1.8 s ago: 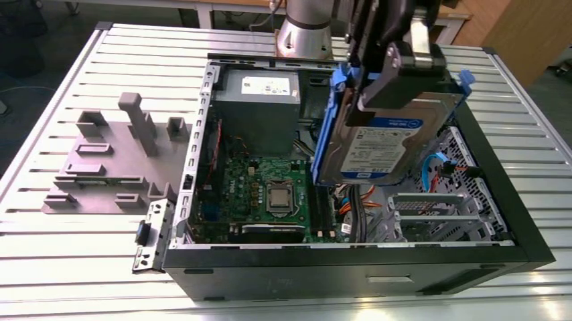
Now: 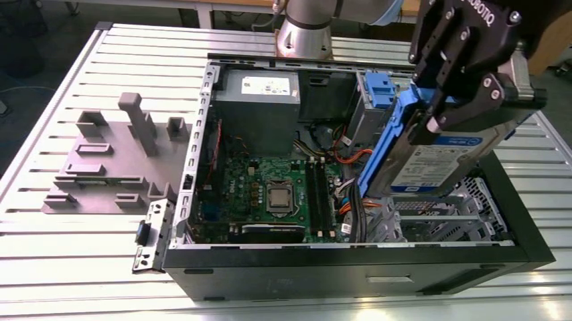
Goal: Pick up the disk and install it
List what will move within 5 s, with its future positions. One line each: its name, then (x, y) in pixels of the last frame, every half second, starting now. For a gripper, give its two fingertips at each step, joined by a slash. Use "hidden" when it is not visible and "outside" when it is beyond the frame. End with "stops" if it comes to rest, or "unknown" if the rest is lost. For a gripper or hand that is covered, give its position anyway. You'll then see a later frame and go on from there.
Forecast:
hard disk in blue caddy: (433, 148) (448, 154) (459, 157) (465, 160) (470, 162) (473, 165) (473, 167) (471, 170) (469, 172) stops
gripper: (411, 119)/(419, 140) (425, 124)/(434, 146) (438, 128)/(448, 149) (446, 130)/(456, 152) (453, 133)/(463, 154) (456, 135)/(466, 157) (455, 138)/(465, 159) (453, 141)/(463, 163) (451, 144)/(461, 165) stops

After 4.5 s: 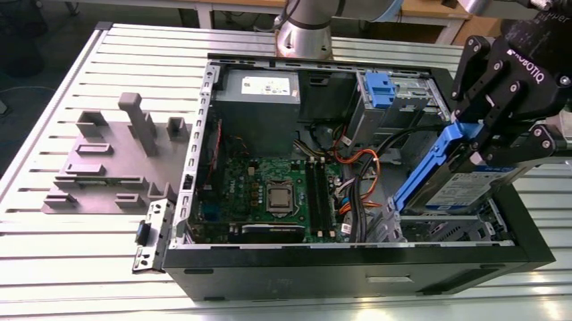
hard disk in blue caddy: (467, 175) (467, 175) (467, 176) (456, 186) (441, 200) (424, 215) (420, 218) stops
gripper: (450, 147)/(459, 168) (449, 148)/(458, 169) (449, 148)/(458, 169) (449, 148)/(458, 169) (447, 145)/(459, 173) (442, 148)/(455, 180) (439, 159)/(448, 180) (438, 172)/(440, 176) (435, 178)/(435, 179) (431, 182)/(432, 183) (428, 186)/(428, 187)

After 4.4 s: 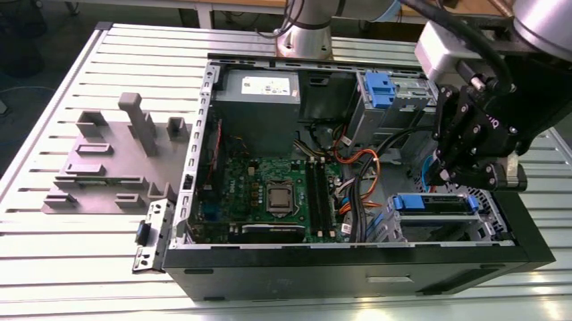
gripper: (432, 181)/(432, 182) (428, 186)/(429, 186) (426, 189)/(426, 189) (424, 190)/(424, 191) (424, 190)/(424, 191) (425, 190)/(425, 191) (437, 190)/(437, 191) (447, 190)/(447, 191) stops

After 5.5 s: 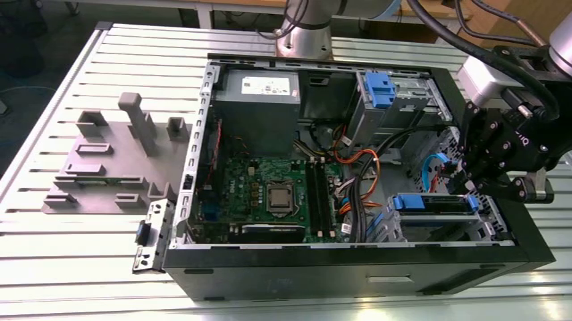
gripper: (456, 190)/(456, 191) (457, 190)/(457, 191) (457, 190)/(457, 191) (457, 190)/(457, 191) (459, 190)/(459, 191) (459, 190)/(460, 191) (461, 189)/(461, 190) (459, 184)/(459, 185) (462, 180)/(462, 180) (468, 176)/(468, 176) (470, 171)/(470, 171)

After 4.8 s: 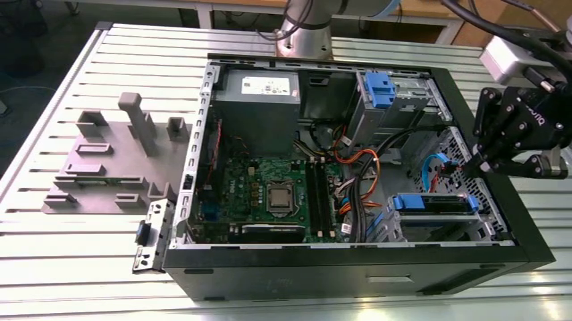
gripper: (470, 173)/(471, 174) (470, 170)/(470, 170) (470, 169)/(470, 170) (470, 169)/(470, 170) (469, 165)/(474, 174) stops

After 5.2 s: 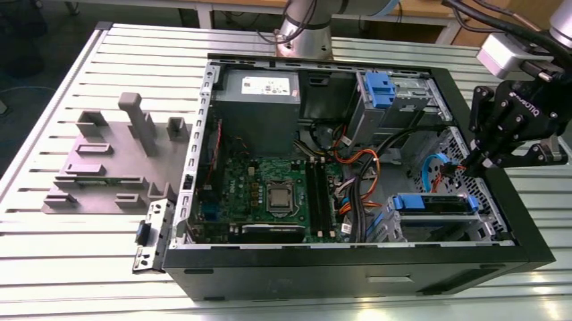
black power cable connector: (472, 169) (469, 169) (465, 169) (464, 174) (463, 178) (461, 180) (459, 181) (457, 183) (454, 184) stops
gripper: (469, 165)/(473, 172) (469, 166)/(472, 171) (462, 167)/(465, 171) (460, 169)/(463, 174) (461, 176)/(463, 180) (461, 182)/(463, 186) (457, 183)/(459, 187) (454, 189)/(456, 193) (453, 191)/(455, 195) stops

